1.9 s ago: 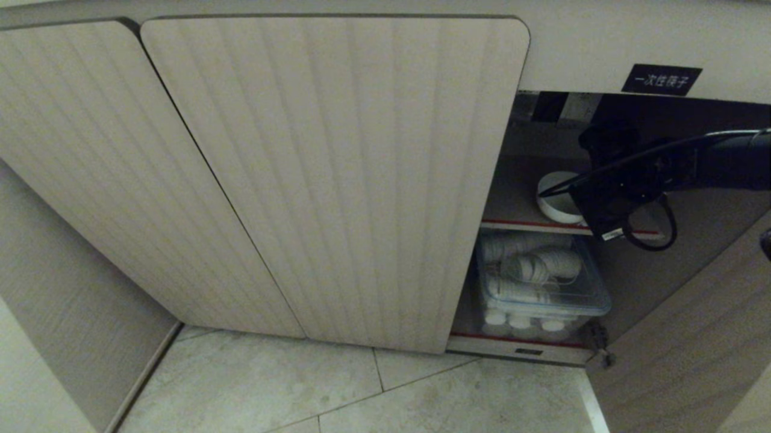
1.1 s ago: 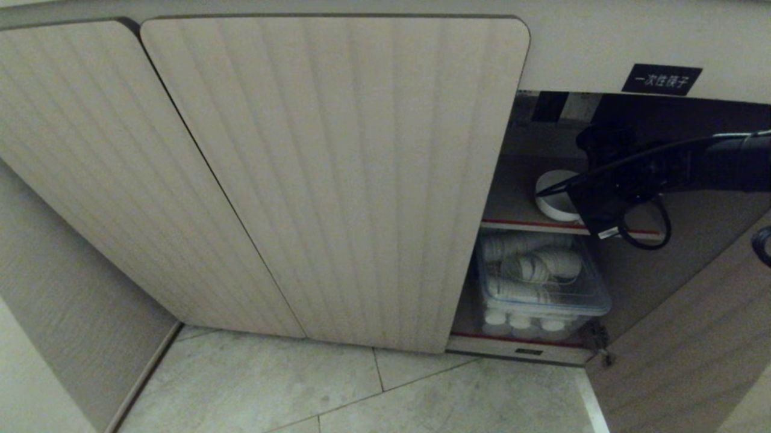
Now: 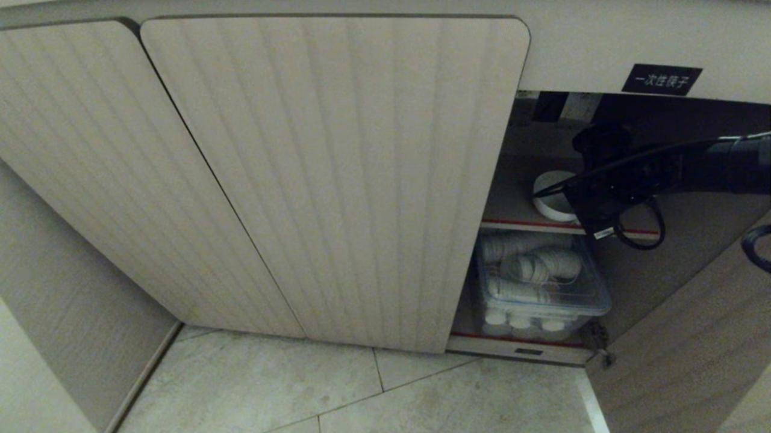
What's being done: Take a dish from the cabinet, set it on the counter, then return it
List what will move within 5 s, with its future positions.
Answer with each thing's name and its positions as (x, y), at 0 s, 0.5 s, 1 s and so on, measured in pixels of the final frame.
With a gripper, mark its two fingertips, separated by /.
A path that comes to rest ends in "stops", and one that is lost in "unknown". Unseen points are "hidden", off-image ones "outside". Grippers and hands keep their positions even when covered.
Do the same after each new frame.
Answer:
robot's right gripper: (575, 215)/(578, 219) (575, 213)/(577, 217) (574, 210)/(577, 214) (572, 211)/(574, 215) (564, 208)/(567, 212) stops

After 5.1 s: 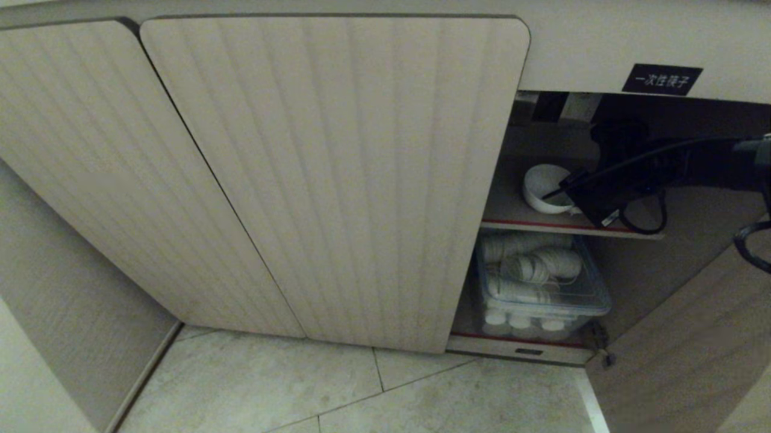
robot's right gripper: (566, 204)/(569, 208) (567, 202)/(570, 206) (566, 199)/(570, 203) (566, 201)/(569, 204) (559, 194)/(577, 213) (555, 190)/(583, 219) (556, 180)/(588, 212) (562, 173)/(598, 206) (564, 164)/(606, 191) (573, 164)/(616, 184) (604, 176)/(612, 180)

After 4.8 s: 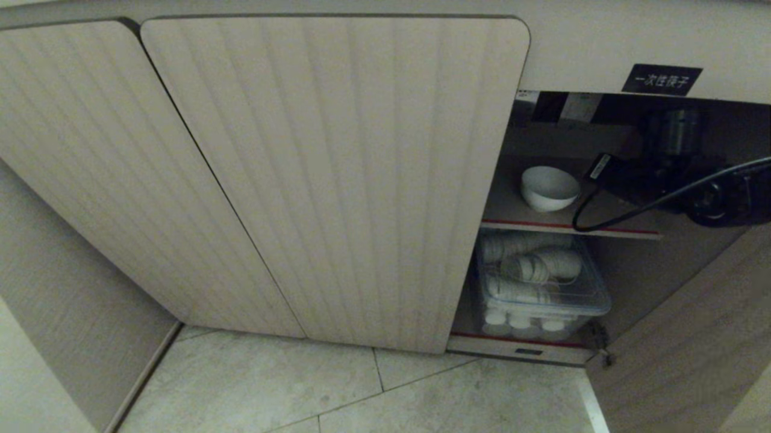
robot's right gripper: (588, 171)/(615, 183) (616, 182)/(618, 183) (633, 203)/(635, 204) (652, 208)/(655, 209) (671, 231)/(673, 232) (686, 289)/(689, 290) (707, 356)/(710, 356) outside outside outside outside

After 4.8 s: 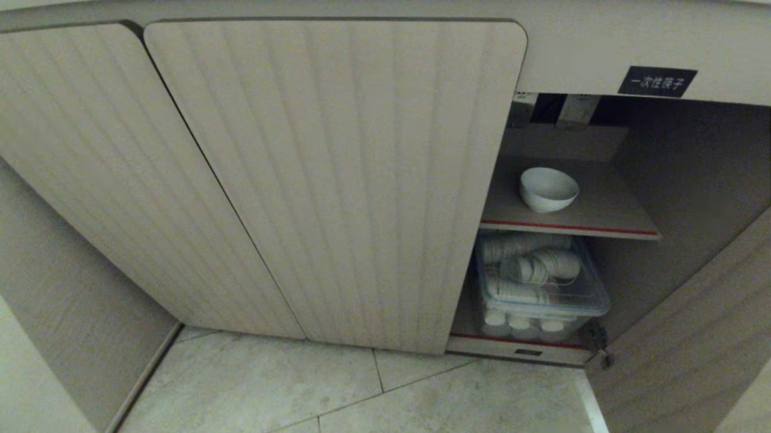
white bowl: (549, 189) (549, 189) (549, 189) (549, 189) (549, 189) (549, 189) (549, 189) (548, 186) (539, 173) (527, 155) (524, 152)

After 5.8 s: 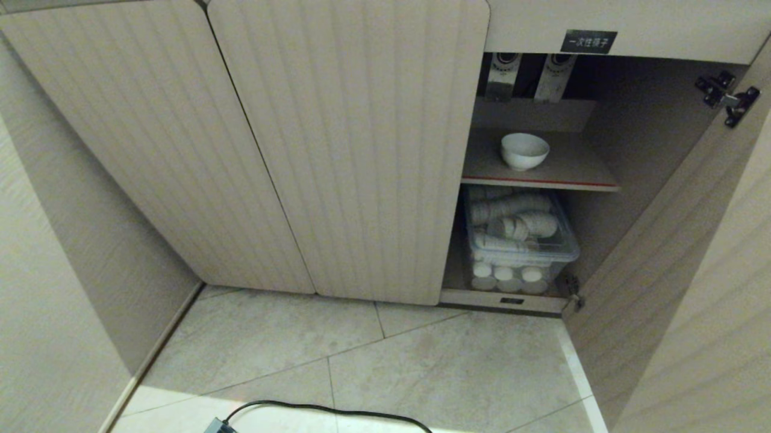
white bowl: (524, 152) (524, 152) (520, 153) (490, 152) stops

